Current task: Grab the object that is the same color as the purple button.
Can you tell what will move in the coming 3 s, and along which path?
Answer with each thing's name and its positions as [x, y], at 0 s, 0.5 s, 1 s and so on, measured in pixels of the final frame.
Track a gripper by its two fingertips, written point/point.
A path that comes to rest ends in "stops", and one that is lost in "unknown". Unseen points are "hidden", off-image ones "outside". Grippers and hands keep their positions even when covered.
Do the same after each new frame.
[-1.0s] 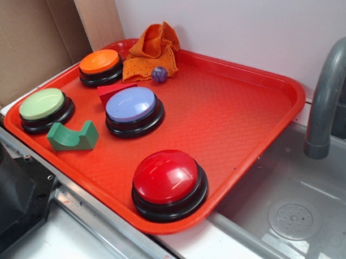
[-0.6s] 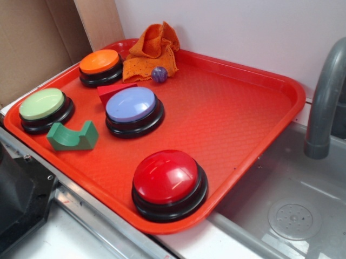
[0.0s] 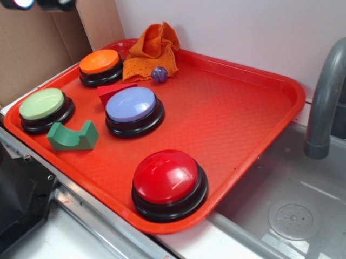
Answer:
purple marbled ball: [159, 74] [159, 74] [159, 74] [159, 74] [159, 75] [147, 51] [134, 17]
robot's right gripper: [28, 7]/[63, 6] [88, 31]/[127, 27] [125, 53]/[162, 47] [143, 75]/[177, 69] [150, 80]/[175, 77] [137, 70]/[160, 67] [134, 25]/[157, 25]

